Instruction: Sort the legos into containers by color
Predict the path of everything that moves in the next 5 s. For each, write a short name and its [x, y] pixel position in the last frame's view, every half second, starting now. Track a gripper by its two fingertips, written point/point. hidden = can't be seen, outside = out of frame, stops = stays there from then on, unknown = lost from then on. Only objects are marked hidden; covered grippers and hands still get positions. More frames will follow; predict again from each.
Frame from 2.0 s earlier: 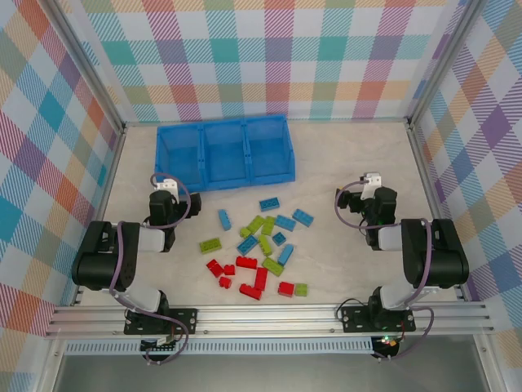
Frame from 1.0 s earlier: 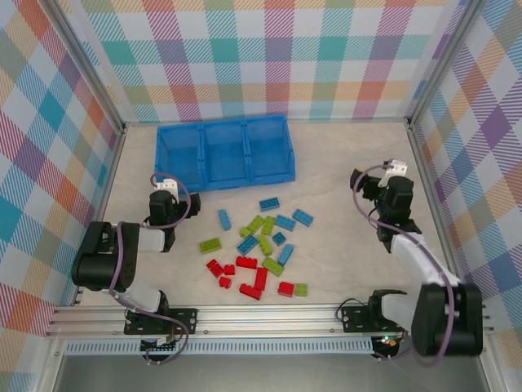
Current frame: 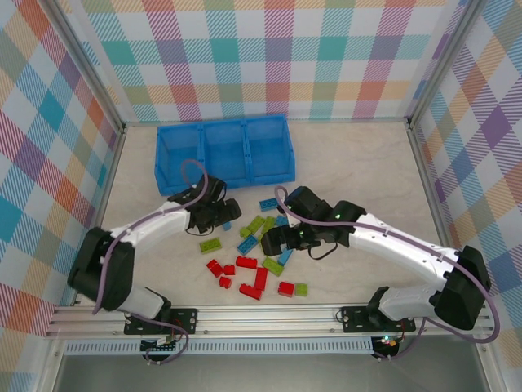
narrow blue lego brick: [224, 219] [223, 218] [216, 207] hidden [184, 169] hidden [184, 169] stops
small green lego brick: [245, 233] [245, 233] [245, 233] [245, 233] [245, 233] [245, 233] hidden hidden hidden hidden [261, 163]
robot's left gripper: [212, 222]/[234, 213] [218, 223]/[228, 220] [210, 193]/[215, 191] [175, 162]/[180, 160] [175, 164]/[187, 159] [175, 168]/[193, 167] [177, 224]/[199, 244] [178, 225]/[202, 250] [182, 215]/[206, 236] [177, 210]/[204, 220] [204, 221]/[229, 221]
robot's right gripper: [267, 247]/[293, 241] [272, 244]/[299, 239] [270, 239]/[297, 235] [271, 238]/[298, 235] [273, 239]/[300, 237] [251, 229]/[277, 222] [239, 233]/[252, 223] [241, 230]/[245, 226] [269, 160]/[274, 159] [260, 150]/[271, 147] [272, 161]/[288, 156]

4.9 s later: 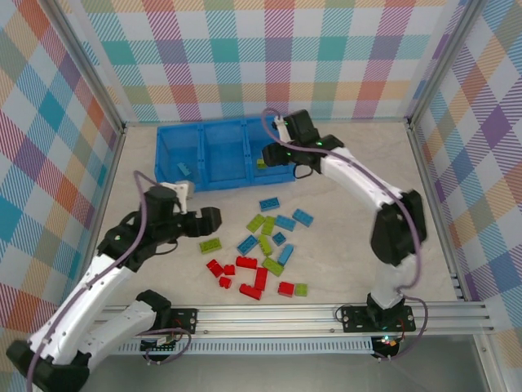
long red lego brick: [246, 262] [246, 262] [246, 262] hidden hidden hidden hidden [229, 164] stops
medium red lego brick: [214, 268] [214, 268] [213, 268] [203, 268] [193, 267] [188, 267] stops
small red lego brick: [229, 269] [229, 269] hidden hidden hidden [219, 256] stops
robot's left gripper: [193, 215]/[218, 214] [235, 253]/[254, 250] [238, 268]/[254, 253] [242, 269]/[252, 260] [247, 248]/[251, 244] [214, 164]/[219, 160] [223, 155]/[230, 150] [219, 165]/[231, 159] [232, 225]/[246, 231] [241, 238]/[255, 245] [246, 242]/[250, 244]
robot's right gripper: [266, 156]/[282, 151] [295, 209]/[312, 205] [297, 222]/[315, 219] [298, 246]/[317, 243] [298, 246]/[317, 243] [297, 234]/[316, 231] [303, 234]/[322, 232] [302, 235]/[321, 232] [296, 235]/[316, 233] stops

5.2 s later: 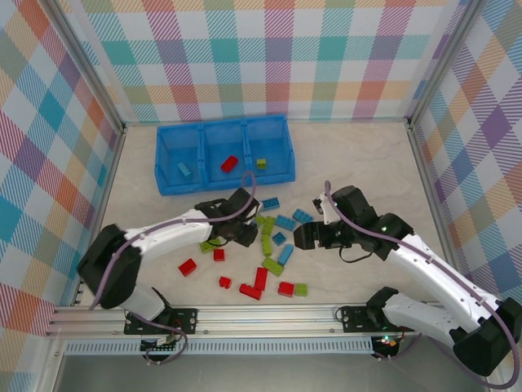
small green lego brick: [261, 163] [261, 163] [261, 163] [261, 163] [261, 163] [261, 163] [261, 163] [261, 163] [261, 163] [261, 163] [257, 152]
long green lego brick: [266, 245] [266, 245] [266, 245] [266, 245] [266, 245] [266, 245] [267, 246] [268, 248] hidden [266, 166] [263, 168]
robot's left gripper: [245, 232]/[250, 234] [182, 161]/[188, 159] [174, 162]/[188, 158] [218, 172]/[235, 178] [207, 224]/[226, 253] [214, 231]/[228, 262] [214, 232]/[228, 263] [214, 234]/[228, 266] [210, 224]/[228, 252] [188, 211]/[215, 230] [192, 212]/[219, 229]
robot's right gripper: [294, 239]/[313, 237] [287, 244]/[305, 241] [291, 241]/[311, 238] [282, 237]/[302, 234] [257, 239]/[270, 235] [260, 244]/[266, 242] [260, 247]/[272, 243] [264, 247]/[270, 245] [265, 177]/[271, 175] [263, 154]/[271, 152] [265, 161]/[281, 158]

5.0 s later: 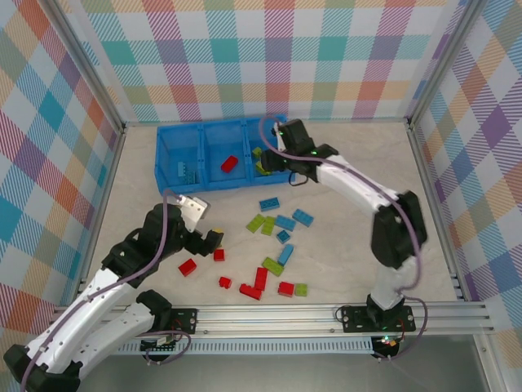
wide blue lego brick: [269, 203] [269, 203] hidden hidden hidden hidden hidden hidden [188, 154] stops
robot's left gripper: [191, 213]/[218, 230] [242, 206]/[266, 221] [259, 198]/[279, 212] [263, 201]/[272, 207] [259, 197]/[266, 201] [182, 152]/[190, 151] [178, 159]/[189, 156] [176, 151]/[191, 147] [179, 218]/[196, 233] [178, 227]/[195, 249] [179, 224]/[199, 251]
robot's right gripper: [265, 160]/[281, 157] [290, 243]/[312, 240] [295, 247]/[318, 244] [296, 245]/[320, 244] [298, 239]/[323, 238] [295, 232]/[319, 232] [290, 230]/[314, 230] [278, 222]/[303, 221] [220, 236]/[244, 224] [217, 239]/[226, 236] [222, 238]/[223, 238]

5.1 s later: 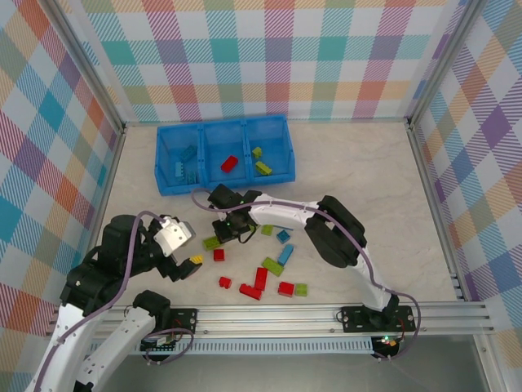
wide green lego brick: [214, 243] [238, 195] [261, 150] [262, 145] [272, 155] [276, 152] stops
medium red lego brick: hidden [188, 267] [188, 267] [188, 267] [188, 267] [188, 267] [188, 267] hidden hidden hidden [240, 171]
robot's left gripper: [182, 225]/[201, 254] [205, 226]/[217, 259] [191, 212]/[216, 228] [190, 211]/[218, 218] [189, 211]/[217, 217] [171, 213]/[201, 210] [169, 264]/[188, 241] [179, 275]/[199, 255] [183, 274]/[193, 265] [203, 204]/[213, 195] [217, 162]/[233, 151]
robot's right gripper: [222, 237]/[223, 237] [252, 185]/[252, 185] [268, 149]/[272, 148] [268, 139]/[274, 137] [267, 132]/[274, 131] [270, 153]/[287, 147] [284, 180]/[311, 168] [264, 236]/[286, 227] [256, 239]/[278, 231] [260, 225]/[283, 219] [268, 219]/[292, 214]

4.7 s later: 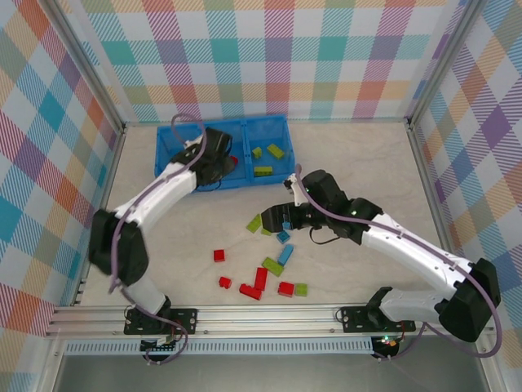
wide blue lego brick: hidden hidden hidden hidden hidden hidden [201, 171] hidden [188, 158] stops
robot's left gripper: [214, 172]/[225, 164] [214, 158]/[233, 146] [191, 169]/[220, 174] [194, 230]/[212, 258] [196, 228]/[213, 257] [142, 205]/[177, 203] [133, 208]/[165, 198] [137, 208]/[170, 200] [140, 208]/[172, 200] [185, 229]/[211, 223] [204, 255]/[230, 253]
robot's right gripper: [263, 219]/[286, 213] [272, 219]/[298, 213] [296, 229]/[321, 218] [301, 223]/[315, 215] [303, 218]/[310, 214] [225, 190]/[231, 187] [190, 165]/[196, 162] [188, 162]/[199, 156] [213, 182]/[224, 170] [259, 220]/[272, 195] [280, 268]/[297, 246]

